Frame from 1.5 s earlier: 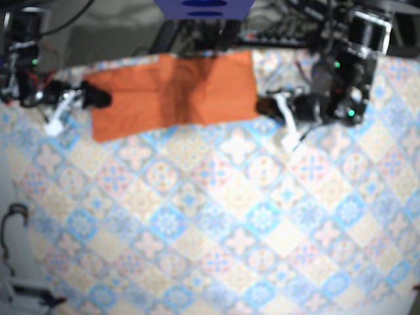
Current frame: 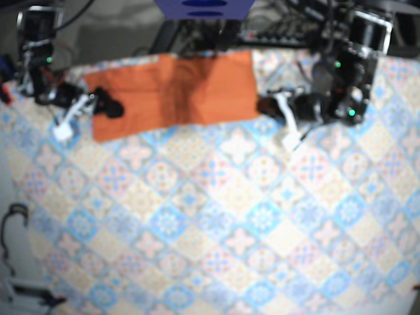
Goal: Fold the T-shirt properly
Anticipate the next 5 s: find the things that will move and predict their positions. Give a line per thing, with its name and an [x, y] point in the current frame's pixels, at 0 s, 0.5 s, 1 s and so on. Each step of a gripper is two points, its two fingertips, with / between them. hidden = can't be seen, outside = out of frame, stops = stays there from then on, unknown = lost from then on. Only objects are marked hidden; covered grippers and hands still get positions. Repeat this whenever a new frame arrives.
orange T-shirt: [172, 94] [173, 94] [173, 93] [177, 93] [183, 93] [190, 93] [197, 93] [203, 93] [208, 93] stops
robot's right gripper: [129, 97]/[112, 96] [130, 95]/[113, 93] [125, 84]/[122, 84] [124, 86]/[123, 86] [130, 101]/[129, 102] [151, 97]/[149, 99] [189, 90]/[188, 92] [186, 99]/[184, 100] [192, 99]/[190, 100] stops

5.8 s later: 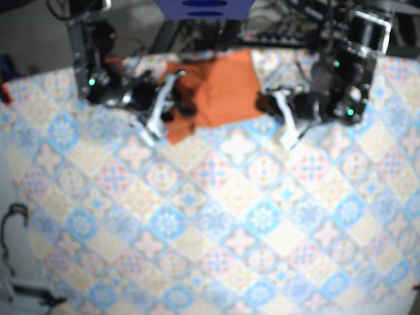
orange T-shirt: [209, 93] [211, 95] [213, 96] [213, 96] [214, 95] [214, 95] [216, 96] stops
robot's left gripper: [268, 102]/[263, 98] [268, 101]/[263, 98] [268, 101]/[263, 98] [274, 101]/[269, 98] [275, 102]/[269, 98] [275, 102]/[269, 99] [278, 105]/[273, 102] [279, 108]/[274, 105] [286, 99]/[281, 96] [299, 86]/[295, 81] [297, 56]/[295, 49]
robot's right gripper: [193, 103]/[191, 104] [199, 108]/[198, 110] [200, 107]/[198, 109] [203, 98]/[202, 100] [205, 97]/[200, 101] [211, 93]/[198, 105] [227, 92]/[218, 109] [219, 112]/[208, 127] [197, 90]/[186, 104] [202, 101]/[191, 117] [182, 136]/[169, 148]

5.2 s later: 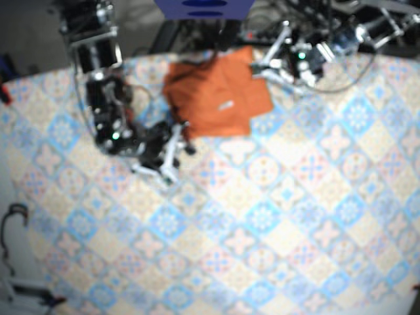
orange T-shirt: [218, 94] [218, 94] [218, 94] [218, 95] [219, 97] [222, 101] [227, 109] [225, 111] [221, 113] [218, 116] [218, 117]
robot's left gripper: [297, 55]/[295, 48] [278, 45]/[278, 37] [268, 47]/[269, 39] [251, 45]/[252, 37] [254, 56]/[255, 48] [270, 86]/[269, 78] [285, 114]/[284, 106] [291, 141]/[289, 134] [270, 149]/[268, 141] [249, 162]/[247, 155] [269, 164]/[267, 157]
robot's right gripper: [191, 144]/[178, 155] [194, 134]/[181, 145] [194, 135]/[181, 146] [194, 135]/[180, 146] [197, 132]/[185, 144] [208, 123]/[196, 136] [198, 119]/[187, 132] [184, 104]/[175, 118] [187, 97]/[181, 113] [188, 97]/[182, 113] [183, 104]/[177, 121]

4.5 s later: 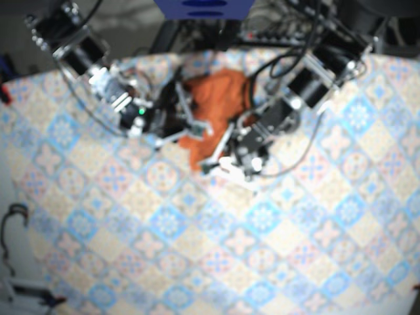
orange T-shirt: [218, 116] [218, 117] [211, 123] [203, 128] [200, 131] [200, 130] [208, 130] [224, 131] [228, 130] stops
robot's left gripper: [249, 162]/[247, 155] [269, 164]/[267, 157] [279, 176]/[275, 168] [308, 146]/[303, 140] [305, 125]/[301, 118] [309, 122]/[305, 115] [309, 122]/[304, 115] [309, 122]/[304, 115] [309, 122]/[304, 115] [309, 121]/[305, 115] [396, 115]/[390, 110]
robot's right gripper: [188, 97]/[182, 113] [183, 104]/[177, 121] [156, 133]/[145, 147] [143, 121]/[130, 134] [137, 138]/[124, 148] [140, 126]/[136, 129] [157, 107]/[154, 111] [179, 96]/[177, 100] [182, 102]/[180, 106] [135, 119]/[125, 125] [73, 78]/[62, 81]

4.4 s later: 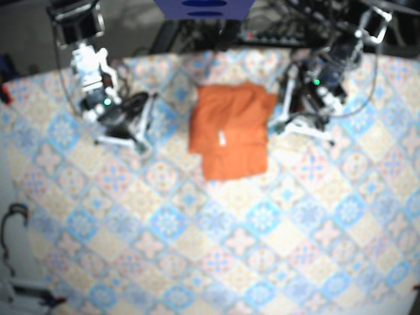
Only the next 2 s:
robot's left gripper: [309, 121]/[305, 115] [370, 129]/[365, 124] [394, 2]/outside outside [264, 8]/[258, 8]
robot's right gripper: [152, 120]/[144, 127] [88, 90]/[77, 94] outside outside outside

